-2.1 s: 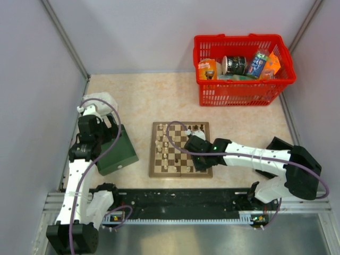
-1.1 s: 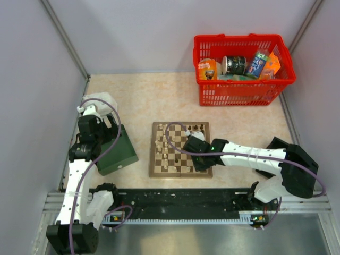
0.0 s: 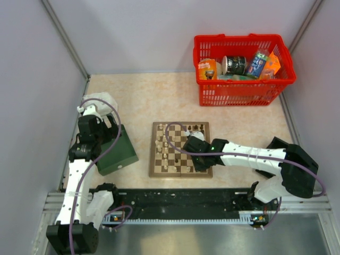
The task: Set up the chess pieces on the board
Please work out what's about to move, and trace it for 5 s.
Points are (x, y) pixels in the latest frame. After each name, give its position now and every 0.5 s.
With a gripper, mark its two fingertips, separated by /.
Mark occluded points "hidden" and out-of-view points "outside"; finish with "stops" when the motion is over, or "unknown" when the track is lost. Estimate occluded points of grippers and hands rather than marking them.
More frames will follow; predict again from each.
robot's right gripper: (196, 168)/(198, 168) (196, 169)/(199, 168) (195, 168)/(199, 167) (182, 154)/(187, 153) (178, 158)/(182, 156) (175, 160)/(179, 158) (175, 159)/(178, 158) (175, 160)/(177, 158) (176, 159)/(178, 158) (190, 153)/(192, 153) (195, 155)/(197, 155)

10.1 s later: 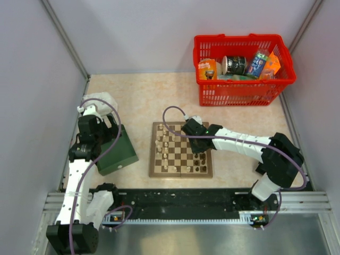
robot's right gripper: (195, 150)/(197, 149) (195, 150)/(198, 149) (194, 150)/(198, 149) (189, 142)/(193, 140) (190, 143)/(194, 142) (193, 148)/(196, 147) (195, 149)/(197, 149) (195, 150)/(198, 149) (194, 148)/(198, 147) (189, 142)/(194, 140) (190, 141)/(194, 140)

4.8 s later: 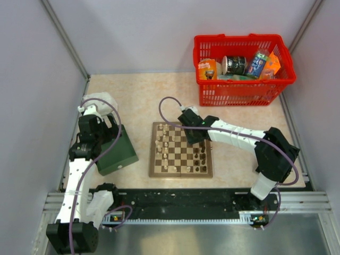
robot's left gripper: (102, 136)/(120, 129) (102, 136)/(120, 129) (102, 136)/(120, 129) (102, 136)/(120, 129) (102, 136)/(120, 129) (102, 136)/(120, 129) (102, 136)/(120, 129) (102, 134)/(119, 125) (101, 132)/(117, 122) (100, 133)/(116, 122) (104, 135)/(121, 127)
robot's right gripper: (190, 141)/(194, 140) (190, 141)/(193, 140) (191, 141)/(193, 141) (194, 142)/(196, 142) (195, 142)/(197, 142) (195, 143)/(197, 142) (194, 143)/(198, 142) (188, 137)/(194, 135) (184, 130)/(194, 128) (189, 138)/(196, 137) (188, 137)/(195, 136)

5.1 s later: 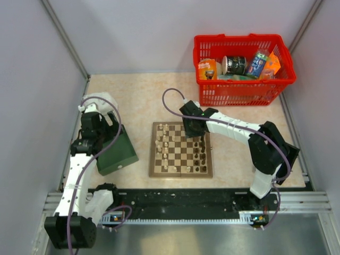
robot's right gripper: (188, 136)/(195, 135) (189, 135)/(195, 134) (191, 135)/(193, 135) (193, 134)/(194, 134) (195, 138)/(197, 137) (194, 138)/(198, 137) (185, 131)/(196, 129) (182, 127)/(193, 125) (185, 129)/(193, 128) (186, 128)/(190, 127) (187, 128)/(189, 128)

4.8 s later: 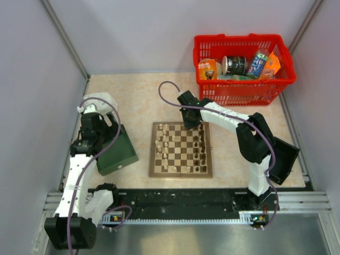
black pawn: (190, 127) hidden hidden (195, 133) (195, 133) (195, 133) (195, 133) (195, 133) hidden (195, 133) (195, 133)
robot's right gripper: (187, 128)/(189, 128) (190, 129)/(191, 128) (194, 132)/(196, 132) (195, 132)/(198, 132) (195, 133)/(199, 132) (194, 133)/(197, 132) (192, 129)/(196, 128) (190, 127)/(195, 126) (180, 147)/(187, 144) (173, 139)/(180, 136) (173, 140)/(178, 138)

